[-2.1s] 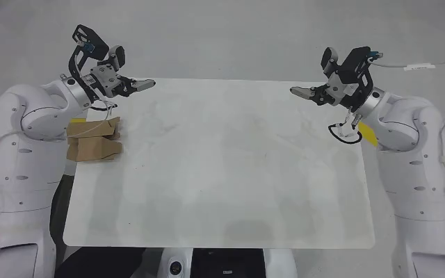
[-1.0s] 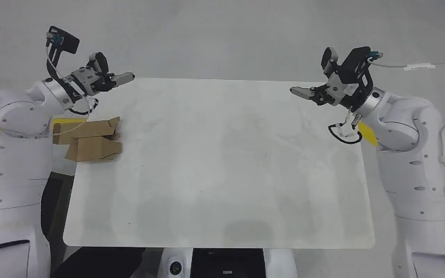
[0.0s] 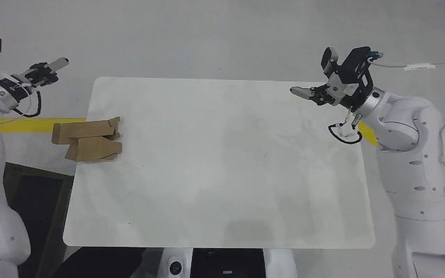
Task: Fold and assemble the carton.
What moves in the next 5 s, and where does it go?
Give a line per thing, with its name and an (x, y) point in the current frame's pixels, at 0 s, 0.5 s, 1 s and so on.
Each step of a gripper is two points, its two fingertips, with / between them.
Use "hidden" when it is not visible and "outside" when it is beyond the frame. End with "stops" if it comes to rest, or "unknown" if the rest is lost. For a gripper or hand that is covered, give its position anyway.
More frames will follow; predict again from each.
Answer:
brown cardboard carton: (90, 139) (90, 139) (90, 139) (90, 139) (96, 137) (98, 118) (121, 87) (174, 80) (203, 95) (212, 109) (218, 120)
robot's left gripper: (51, 71)/(66, 60) (42, 98)/(61, 81) (38, 128)/(61, 108) (47, 140)/(69, 120) (65, 135)/(72, 127) (66, 107)/(66, 107) (83, 63)/(83, 63) (144, 55)/(144, 55) (179, 69)/(179, 69) (190, 82)/(190, 82) (195, 92)/(195, 92)
robot's right gripper: (290, 92)/(320, 53) (290, 92)/(320, 53) (290, 92)/(320, 53) (290, 92)/(320, 53) (290, 92)/(320, 53) (290, 92)/(320, 53) (290, 92)/(320, 53) (290, 92)/(320, 53) (290, 92)/(320, 53) (264, 112)/(272, 84) (243, 125)/(238, 104)

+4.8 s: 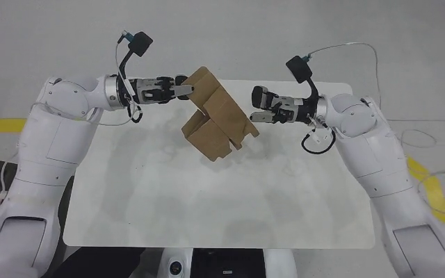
brown cardboard carton: (217, 115) (220, 126) (219, 132) (218, 127) (217, 114) (216, 102) (214, 89) (213, 87) (213, 91) (213, 108) (212, 134)
robot's left gripper: (194, 88)/(194, 88) (198, 97)/(198, 97) (200, 103)/(200, 103) (198, 100)/(197, 104) (176, 79)/(173, 100) (185, 92)/(183, 117) (190, 98)/(186, 121) (199, 108)/(197, 122) (200, 112)/(200, 112) (197, 127)/(197, 127) (195, 148)/(195, 148)
robot's right gripper: (253, 120)/(249, 96) (235, 132)/(229, 112) (221, 131)/(220, 127) (221, 130)/(220, 130) (225, 111)/(225, 111) (219, 94)/(219, 94) (220, 84)/(220, 84) (218, 84)/(218, 83) (220, 82)/(220, 81) (244, 96)/(233, 88) (248, 123)/(235, 122)

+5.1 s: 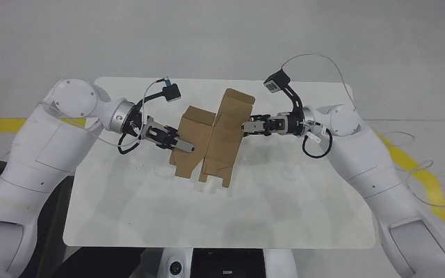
brown cardboard carton: (212, 139) (212, 146) (219, 131) (221, 114) (220, 96) (222, 92) (216, 98) (215, 99) (215, 100) (216, 100) (202, 103)
robot's left gripper: (194, 149)/(194, 150) (194, 156)/(194, 156) (192, 149)/(193, 151) (180, 123)/(178, 122) (184, 115)/(181, 111) (182, 116)/(173, 116) (182, 112)/(176, 108) (186, 111)/(186, 106) (188, 112)/(189, 109) (187, 108)/(187, 108) (184, 105)/(184, 105)
robot's right gripper: (246, 127)/(234, 126) (233, 130)/(231, 129) (234, 122)/(234, 122) (244, 96)/(244, 95) (241, 89)/(241, 89) (242, 86)/(242, 86) (235, 91)/(235, 90) (234, 92)/(234, 92) (234, 92)/(234, 92) (233, 93)/(233, 93) (253, 91)/(253, 86)

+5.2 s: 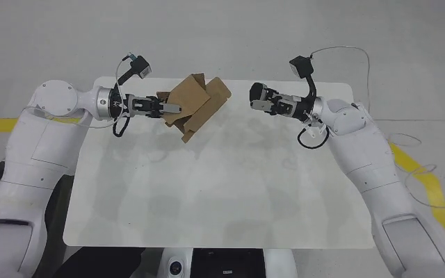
brown cardboard carton: (193, 104) (201, 124) (204, 133) (206, 138) (208, 139) (209, 139) (212, 137) (213, 132) (209, 131) (208, 130) (215, 126)
robot's left gripper: (182, 110)/(182, 110) (189, 133)/(189, 133) (192, 144)/(192, 144) (192, 147)/(192, 147) (193, 148)/(193, 148) (193, 150)/(193, 150) (190, 143)/(191, 153) (187, 139)/(176, 148) (189, 140)/(175, 148) (190, 137)/(182, 153) (184, 131)/(176, 145)
robot's right gripper: (254, 105)/(250, 91) (236, 126)/(228, 114) (225, 130)/(223, 124) (220, 132)/(218, 125) (211, 138)/(210, 132) (206, 138)/(206, 137) (211, 131)/(211, 130) (208, 128)/(208, 128) (202, 128)/(202, 128) (195, 130)/(195, 130) (211, 121)/(211, 120)

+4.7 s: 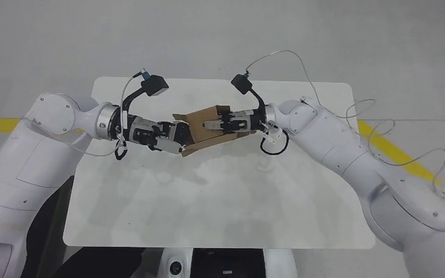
brown cardboard carton: (210, 128) (216, 127) (213, 134) (220, 132) (227, 139) (229, 141) (223, 143) (218, 142) (218, 135) (217, 128) (218, 115)
robot's left gripper: (189, 135)/(180, 151) (183, 130)/(179, 145) (181, 125)/(178, 138) (183, 126)/(182, 139) (195, 132)/(195, 140) (199, 128)/(197, 129) (198, 129)/(195, 133) (197, 128)/(193, 131) (195, 128)/(191, 130) (195, 127)/(191, 131) (196, 132)/(192, 138)
robot's right gripper: (203, 125)/(203, 125) (210, 124)/(210, 124) (208, 133)/(208, 133) (217, 122)/(217, 122) (226, 131)/(226, 131) (226, 140)/(226, 139) (219, 139)/(219, 139) (207, 149)/(207, 149) (208, 143)/(208, 143) (215, 123)/(216, 123) (215, 109)/(215, 109)

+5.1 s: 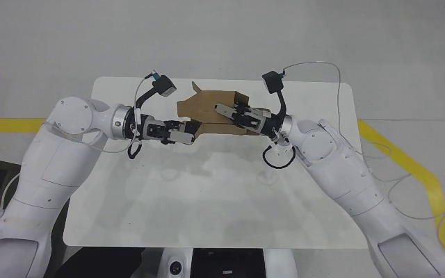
brown cardboard carton: (218, 113) (211, 107) (206, 105) (205, 104) (213, 110) (221, 114) (224, 117) (220, 116) (216, 115) (216, 115) (211, 118)
robot's left gripper: (197, 134)/(192, 140) (199, 139)/(194, 147) (198, 137)/(195, 145) (197, 135)/(193, 144) (193, 131)/(188, 138) (176, 113)/(178, 116) (177, 113)/(188, 118) (182, 120)/(187, 123) (176, 112)/(179, 112) (178, 116)/(187, 120) (179, 116)/(187, 120)
robot's right gripper: (215, 106)/(215, 106) (208, 102)/(208, 101) (199, 108)/(199, 108) (198, 113)/(198, 113) (209, 106)/(209, 106) (226, 113)/(226, 113) (224, 113)/(223, 113) (215, 117)/(215, 117) (220, 110)/(220, 110) (217, 112)/(217, 112) (208, 120)/(208, 120)

